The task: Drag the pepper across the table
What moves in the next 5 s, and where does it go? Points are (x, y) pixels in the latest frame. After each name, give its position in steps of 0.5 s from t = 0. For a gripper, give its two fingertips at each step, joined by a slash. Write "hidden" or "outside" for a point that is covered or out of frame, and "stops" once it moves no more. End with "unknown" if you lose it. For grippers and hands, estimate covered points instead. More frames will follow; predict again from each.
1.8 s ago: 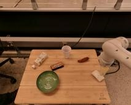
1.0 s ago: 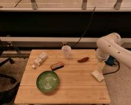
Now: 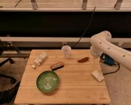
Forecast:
robot's right gripper: (95, 67)/(89, 55) (93, 66)/(86, 54) (91, 65)/(83, 54) (89, 65)/(82, 55) (89, 66)/(82, 56) stops

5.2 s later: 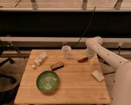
robot's right gripper: (90, 66)/(82, 57) (90, 66)/(82, 57) (90, 66)/(82, 57) (90, 66)/(82, 57) (90, 66)/(82, 57) (90, 66)/(82, 57) (90, 66)/(82, 57) (90, 66)/(82, 57) (91, 66)/(82, 57) (87, 66)/(79, 58) (85, 66)/(78, 59)

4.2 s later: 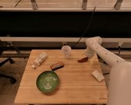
dark red pepper: (83, 60) (83, 61) (83, 61) (83, 62) (84, 63) (84, 64) (84, 64) (84, 65) (84, 66) (85, 67) (86, 68)
robot's right gripper: (90, 66)/(82, 57) (86, 66)/(78, 58) (84, 66)/(78, 60) (82, 64)/(81, 62) (82, 64)/(81, 64) (82, 65)/(81, 65) (83, 66)/(82, 66) (83, 67)/(82, 67) (84, 68)/(83, 68) (85, 69)/(85, 68) (86, 70)/(85, 69)

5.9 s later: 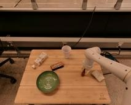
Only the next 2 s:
dark red pepper: (84, 73) (83, 75) (84, 77) (83, 80) (82, 84)
robot's right gripper: (83, 74)/(82, 74) (83, 77)/(82, 76) (83, 79)/(82, 79) (82, 82)/(81, 81) (82, 85)/(81, 85)

